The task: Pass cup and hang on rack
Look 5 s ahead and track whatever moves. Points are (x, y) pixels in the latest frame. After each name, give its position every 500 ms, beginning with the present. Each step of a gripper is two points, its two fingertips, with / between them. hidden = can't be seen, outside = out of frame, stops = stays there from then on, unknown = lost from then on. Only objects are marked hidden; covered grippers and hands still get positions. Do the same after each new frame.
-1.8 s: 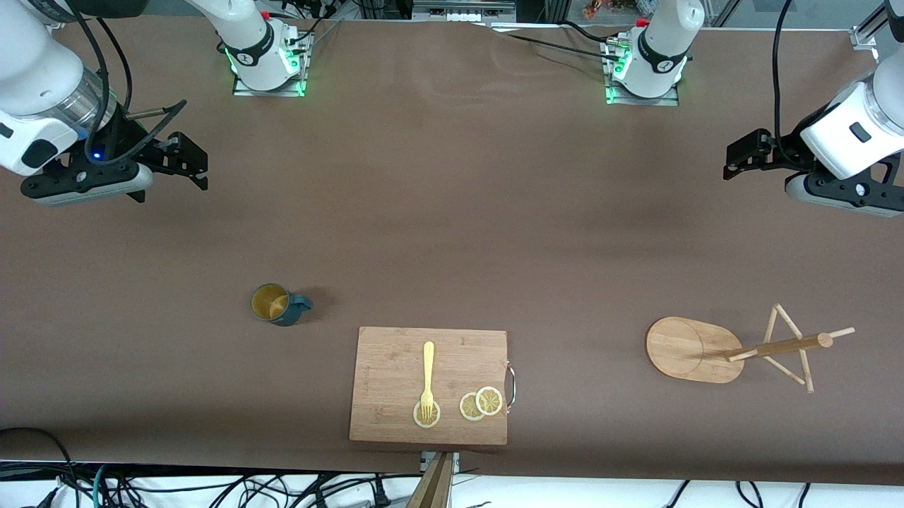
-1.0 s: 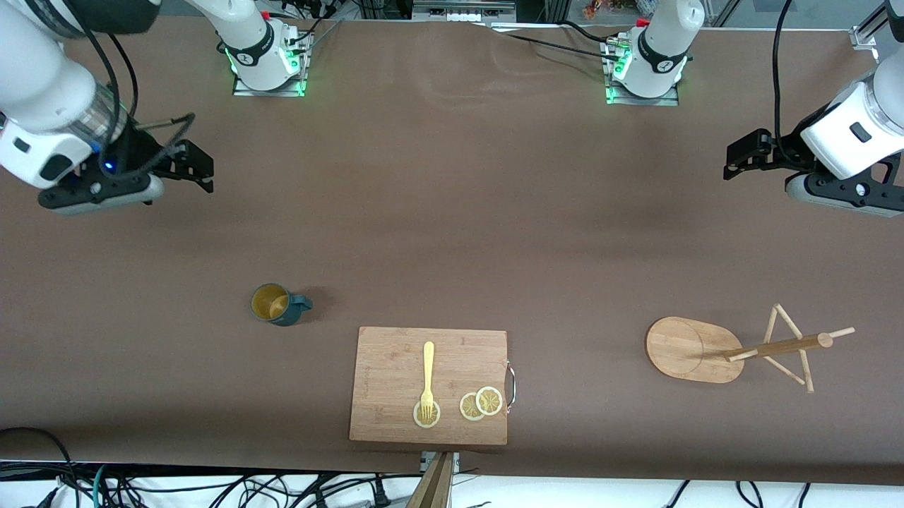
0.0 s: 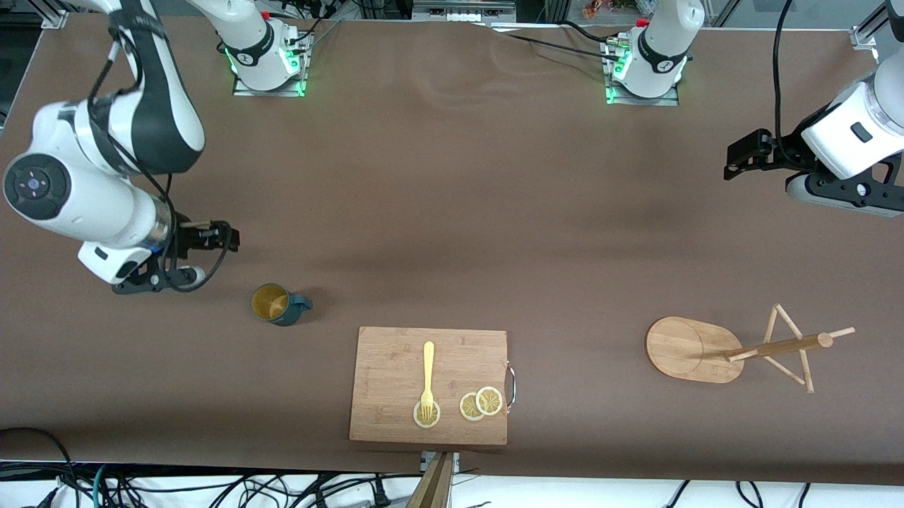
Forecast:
teal mug with yellow interior: (280, 305) (280, 305) (280, 305) (281, 304) (376, 280) (468, 255) (504, 237) stops
robot's left gripper: (729, 173)/(785, 184) (729, 173)/(785, 185) (729, 173)/(785, 185) (729, 173)/(785, 185) (730, 173)/(786, 185) (730, 174)/(786, 185) (730, 174)/(787, 185) (723, 183)/(778, 194) (688, 199)/(737, 213) (642, 210)/(669, 245) (605, 219)/(612, 262)
robot's right gripper: (185, 252)/(232, 245) (212, 283)/(253, 283) (223, 297)/(261, 297) (252, 299)/(268, 299) (332, 291)/(333, 291) (444, 247)/(446, 247) (483, 227)/(485, 227) (476, 223)/(495, 226) (419, 233)/(463, 241) (251, 221)/(302, 225) (151, 159)/(201, 160)

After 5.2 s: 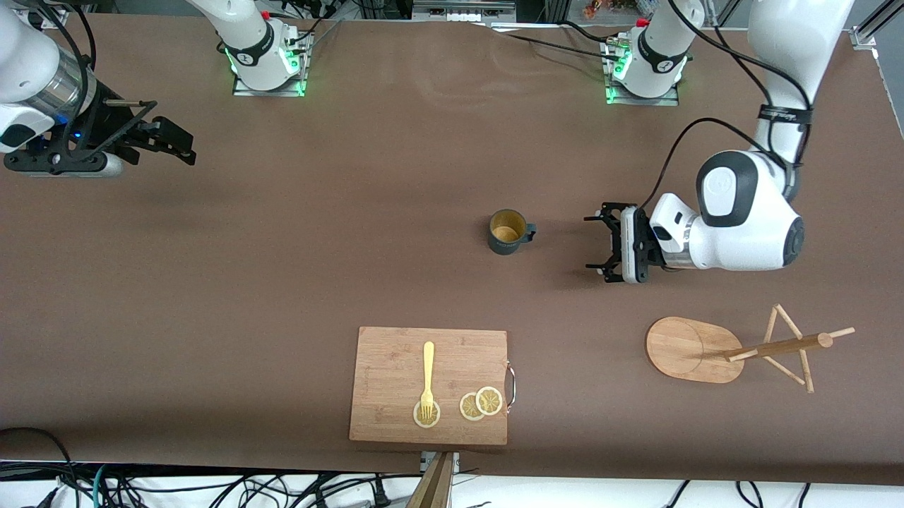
teal mug with yellow interior: (509, 231) (509, 231) (509, 231) (508, 231) (506, 232) (527, 243) (574, 241) (646, 239) (698, 247) (735, 259) (759, 279)
robot's left gripper: (587, 220)/(589, 263) (562, 215)/(562, 253) (531, 214)/(533, 249) (520, 212)/(522, 245) (520, 229)/(520, 239) (530, 235)/(531, 244) (580, 224)/(578, 233) (653, 212)/(647, 218) (718, 212)/(709, 216) (747, 228)/(736, 230) (763, 250)/(752, 252)
robot's right gripper: (138, 157)/(191, 158) (125, 162)/(182, 163) (115, 164)/(172, 166) (117, 169)/(175, 171) (119, 169)/(177, 171) (119, 169)/(177, 171) (120, 169)/(178, 170) (123, 168)/(180, 169) (123, 168)/(181, 169) (133, 171)/(191, 170) (137, 171)/(195, 169)

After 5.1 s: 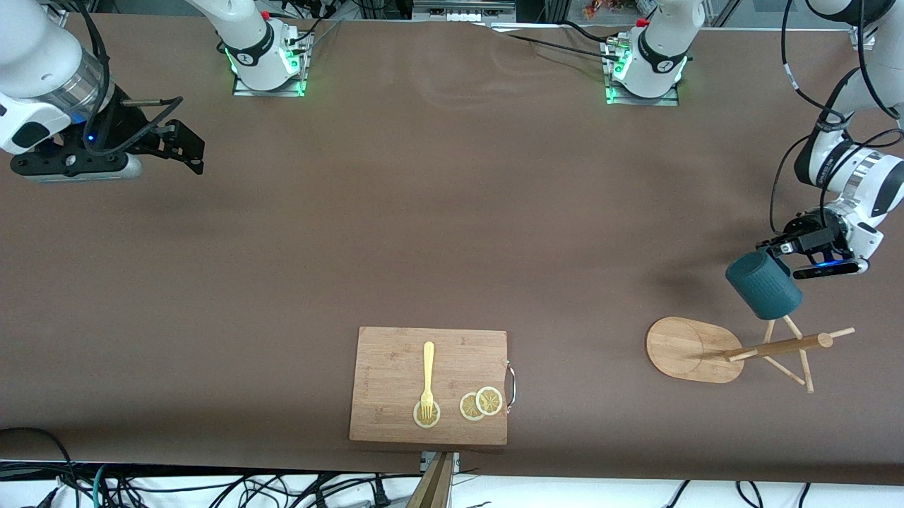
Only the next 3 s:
teal mug with yellow interior: (764, 285) (774, 299) (772, 309) (768, 316) stops
robot's left gripper: (770, 254)/(760, 256) (776, 267)/(766, 268) (779, 278)/(766, 280) (785, 257)/(745, 261) (785, 200)/(762, 204) (769, 169)/(785, 170) (725, 192)/(773, 200)

